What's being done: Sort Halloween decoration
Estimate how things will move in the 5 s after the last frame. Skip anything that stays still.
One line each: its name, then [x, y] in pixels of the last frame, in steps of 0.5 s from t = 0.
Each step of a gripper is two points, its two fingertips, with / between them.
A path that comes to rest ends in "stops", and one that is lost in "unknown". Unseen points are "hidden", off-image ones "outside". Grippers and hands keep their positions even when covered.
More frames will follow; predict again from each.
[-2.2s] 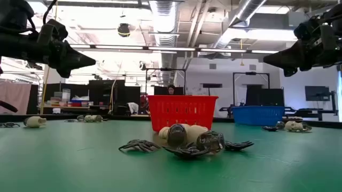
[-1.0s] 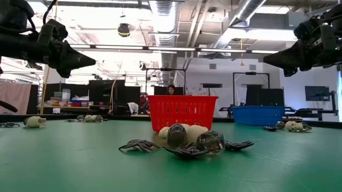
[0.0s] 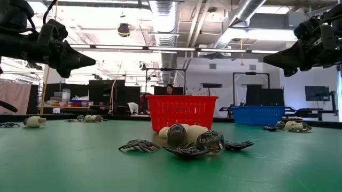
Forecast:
dark silver skull: [305, 127] [305, 127] [305, 127] [305, 127] [305, 127] [305, 127] [305, 127] [305, 127] [305, 127] [306, 117] [286, 104]
robot's left gripper: [94, 63]/[94, 63] [95, 62]/[95, 62] [96, 58]/[96, 58] [100, 63]/[100, 63] [110, 44]/[108, 39] [132, 58]/[130, 53] [135, 59]/[133, 54] stops
robot's right gripper: [262, 66]/[262, 67] [261, 62]/[261, 62] [256, 52]/[256, 53] [245, 64]/[245, 65] [265, 77]/[266, 79] [288, 90]/[290, 90] [305, 112]/[302, 111] [303, 117]/[296, 115] [315, 135]/[305, 131] [316, 127]/[310, 125] [272, 94]/[270, 93]

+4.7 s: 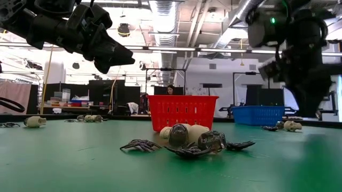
dark silver skull: [307, 113] [272, 98] [259, 101] hidden hidden hidden hidden hidden hidden hidden hidden
robot's left gripper: [134, 61]/[133, 55] [134, 61]/[133, 55] [134, 61]/[132, 56] [134, 62]/[132, 56] [132, 59]/[131, 53] [131, 62]/[129, 56] [128, 63]/[126, 57] [128, 62]/[125, 55] [130, 55]/[127, 48] [130, 18]/[122, 7] outside
robot's right gripper: [311, 116]/[306, 114] [257, 89]/[257, 88] [257, 105]/[258, 104] [255, 99]/[259, 97] [245, 74]/[249, 77] [230, 61]/[225, 71] [192, 75]/[180, 85] [182, 87]/[172, 96] [217, 80]/[189, 89] [211, 43]/[185, 61] [255, 99]/[234, 98]

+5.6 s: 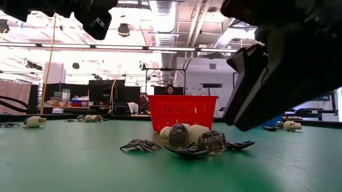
dark skeleton hand: [234, 146] [234, 146] [234, 146] [228, 131] [222, 117] [209, 97] [187, 69] hidden hidden hidden hidden
dark skeleton hand: [188, 152] [188, 152] [188, 152] [186, 152] [183, 152] stops
robot's left gripper: [116, 2]/outside [118, 5]/outside [118, 5]/outside [118, 5]/outside [118, 5]/outside [118, 5]/outside [116, 11]/outside [108, 37]/[98, 27] [115, 67]/[111, 65] [89, 80]/[87, 75] [50, 97]/[45, 95]
robot's right gripper: [239, 120]/[226, 117] [248, 138]/[234, 134] [246, 141]/[233, 137] [251, 144]/[237, 140] [245, 140]/[236, 138] [219, 84]/[211, 84] [194, 79]/[191, 78] [199, 85]/[194, 83] [208, 62]/[206, 63] [200, 62]/[201, 64] [198, 61]/[197, 65]

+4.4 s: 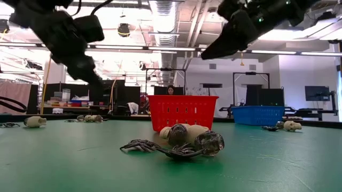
cream skull: [36, 122] [36, 122] [36, 122] [36, 122] [42, 122] [45, 122] [54, 108] hidden hidden hidden hidden
robot's left gripper: [98, 84]/[95, 79] [51, 95]/[48, 92] [50, 109]/[38, 108] [42, 128]/[24, 131] [43, 124]/[32, 125] [41, 124]/[33, 125] [50, 114]/[43, 113] outside outside outside [18, 77]/outside
robot's right gripper: [201, 57]/[202, 59] [198, 64]/[197, 67] [196, 54]/[194, 58] stops

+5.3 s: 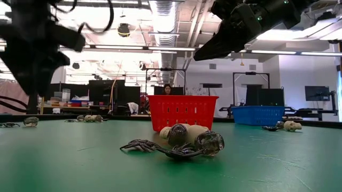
dark silver skull: [31, 122] [31, 122] [31, 122] [34, 120] [39, 117] [120, 106] [201, 94] [250, 87] hidden hidden hidden
robot's left gripper: [42, 97]/[31, 96] [37, 120]/[26, 121] [35, 125]/[24, 127] [36, 125]/[27, 127] [44, 119]/[38, 120] [171, 52]/[171, 51] [234, 80]/[237, 79] [248, 88]/[251, 87] [244, 90]/[251, 89] [206, 39]/[210, 37] [157, 38]/[158, 36]
robot's right gripper: [196, 55]/[194, 58] [196, 58]/[195, 61] [196, 59]/[195, 62] [196, 59]/[195, 62] [200, 61]/[198, 64] [236, 55]/[236, 58] [247, 35]/[249, 37] [257, 38]/[261, 37] [257, 36]/[260, 37] [253, 25]/[253, 30] [264, 40]/[259, 50]

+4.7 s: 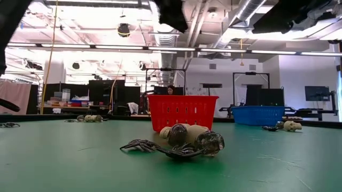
cream skull: [292, 126] [292, 126] [292, 126] [292, 126] [255, 90] [176, 42] [67, 11] hidden hidden hidden hidden
robot's left gripper: [183, 32]/[186, 29] [145, 25]/[145, 23] [121, 26]/[120, 25] [120, 28]/[118, 26] [120, 30]/[118, 28] [120, 42]/[120, 41] [110, 48]/[110, 48] [100, 49]/[100, 49] [100, 49]/[100, 48] [96, 58]/[97, 58] [102, 76]/[103, 76]
robot's right gripper: [254, 27]/[252, 33] [279, 63]/[278, 72] [285, 107]/[295, 110] [292, 129]/[302, 128] [281, 118]/[285, 119] [173, 29]/[174, 35] outside/[30, 0] outside outside [115, 15]/[113, 31] [202, 15]/[196, 25]

